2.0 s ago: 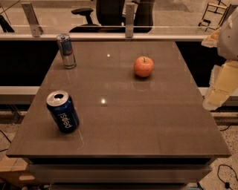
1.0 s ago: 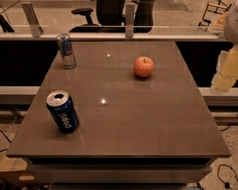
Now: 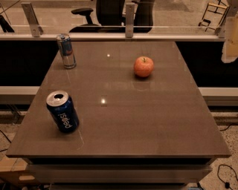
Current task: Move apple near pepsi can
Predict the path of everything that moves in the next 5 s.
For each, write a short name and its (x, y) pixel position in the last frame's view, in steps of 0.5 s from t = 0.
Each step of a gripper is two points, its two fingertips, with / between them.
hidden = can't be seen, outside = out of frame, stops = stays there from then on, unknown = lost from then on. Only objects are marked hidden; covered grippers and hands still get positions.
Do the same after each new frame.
robot gripper with yellow fingers: (222, 0)/(225, 62) (216, 0)/(226, 49) (193, 0)/(213, 38) (184, 0)/(210, 35) (174, 0)/(207, 33) (164, 0)/(203, 31) (154, 0)/(200, 33) (147, 7)/(197, 40) (141, 22)/(189, 51) (137, 31)/(184, 57) (132, 39)/(179, 63)

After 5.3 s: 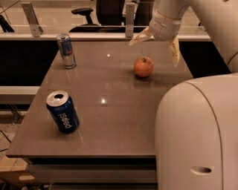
robot gripper with yellow fingers: (129, 45)/(176, 66) (126, 50)/(173, 70) (125, 54)/(172, 73) (125, 57)/(172, 75) (125, 57)/(171, 74) (124, 55)/(170, 72) (127, 57)/(164, 72) (131, 59)/(156, 72) (132, 60)/(153, 72) (131, 60)/(152, 72) (129, 59)/(151, 71)

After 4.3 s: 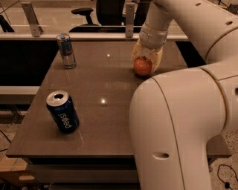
red apple: (143, 66) (142, 65) (140, 64) (139, 68) (137, 71) (136, 75) (134, 82) (134, 87) (132, 89) (128, 92) (121, 94)
robot gripper with yellow fingers: (132, 61)/(152, 72) (130, 60)/(152, 71) (128, 59)/(151, 70) (127, 62)/(150, 74) (126, 65)/(149, 78) (124, 69)/(147, 84) (122, 74)/(145, 92) (121, 78)/(143, 98) (119, 80)/(142, 101) (115, 82)/(138, 105) (108, 84)/(132, 106)

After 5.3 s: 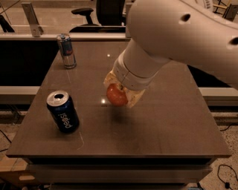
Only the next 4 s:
red apple: (118, 95) (116, 100) (113, 104) (111, 107) (107, 108) (104, 109) stops
robot gripper with yellow fingers: (105, 85)/(129, 107) (103, 90)/(127, 114) (101, 94)/(124, 118) (98, 96)/(121, 121) (95, 98)/(117, 122) (92, 99)/(115, 123) (91, 99)/(113, 124) stops

